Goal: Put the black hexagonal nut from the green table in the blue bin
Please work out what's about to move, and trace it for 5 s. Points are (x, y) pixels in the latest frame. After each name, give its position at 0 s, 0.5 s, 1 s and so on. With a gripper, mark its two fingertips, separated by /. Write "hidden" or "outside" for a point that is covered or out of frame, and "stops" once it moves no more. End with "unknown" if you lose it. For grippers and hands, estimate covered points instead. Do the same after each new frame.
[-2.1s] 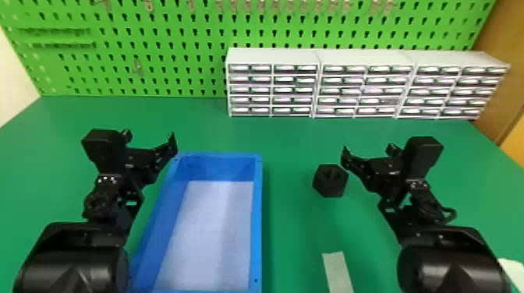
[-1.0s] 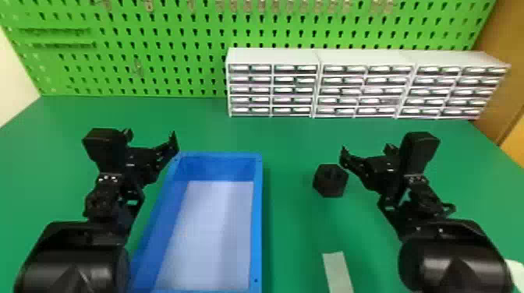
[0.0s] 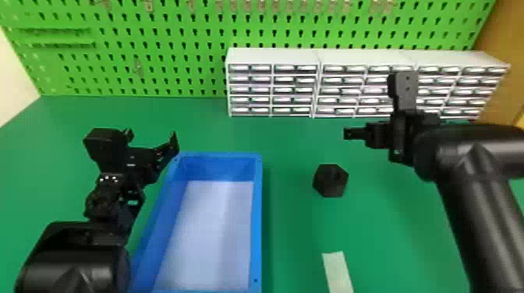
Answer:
black hexagonal nut: (330, 180) (330, 180) (330, 180) (330, 180) (330, 180) (330, 181) (333, 179) (334, 178) (336, 159) (330, 131) (304, 113)
robot's right gripper: (346, 130)/(384, 127) (343, 145)/(378, 140) (339, 158)/(373, 152) (332, 166)/(364, 160) (333, 172)/(364, 166) (333, 177)/(363, 171) (339, 178)/(352, 175) (340, 179)/(350, 177) (342, 153)/(349, 151) (352, 124)/(359, 122) (314, 103)/(322, 100)

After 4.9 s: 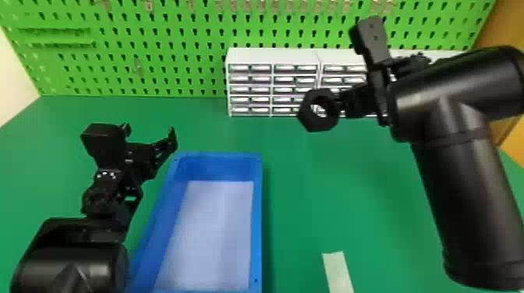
black hexagonal nut: (318, 110) (248, 125) (207, 167) (200, 193) (200, 213) (202, 225) stops
robot's right gripper: (326, 105)/(333, 102) (254, 118)/(261, 113) (212, 158)/(219, 152) (203, 186)/(209, 180) (202, 204)/(208, 198) (204, 216)/(209, 209) (203, 210)/(223, 185) (249, 136)/(279, 111) (316, 111)/(350, 100) (343, 114)/(381, 111) (348, 123)/(389, 120)

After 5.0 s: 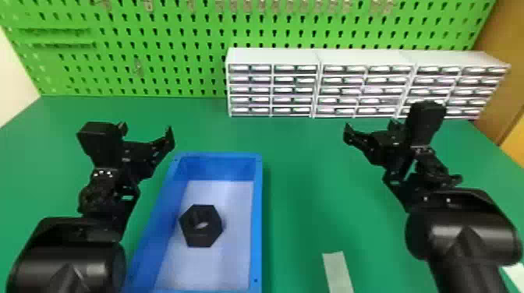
robot's right gripper: (348, 123)/(389, 120) (345, 131)/(386, 128) (336, 137)/(378, 135) stops

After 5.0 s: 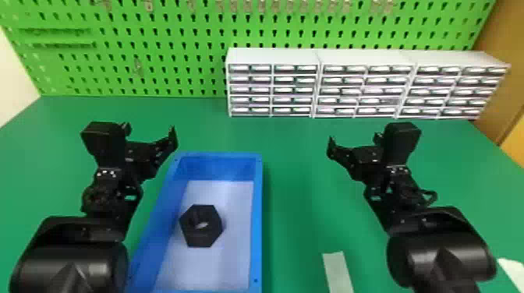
robot's left gripper: (131, 124)/(174, 128) (131, 123)/(174, 127) (132, 124)/(175, 128) (134, 124)/(176, 128) (132, 124)/(174, 127) (131, 123)/(174, 126) (130, 123)/(172, 127) (129, 117)/(172, 120) (131, 112)/(173, 116) (133, 107)/(175, 112) (134, 108)/(176, 113)
robot's right gripper: (333, 136)/(374, 133) (332, 135)/(373, 131) (331, 135)/(373, 131) (332, 135)/(374, 131) (331, 134)/(373, 131) (330, 135)/(372, 131) (331, 133)/(373, 130) (336, 127)/(378, 124) (338, 123)/(380, 121) stops

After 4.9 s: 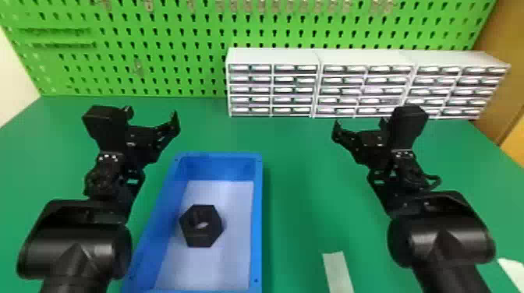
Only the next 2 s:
robot's left gripper: (134, 108)/(176, 113) (140, 112)/(181, 117) (142, 117)/(183, 122) (139, 122)/(180, 125) (131, 120)/(173, 124)
robot's right gripper: (338, 120)/(381, 117) (339, 127)/(381, 125) (342, 130)/(384, 130) (344, 133)/(386, 133) (345, 132)/(388, 130)

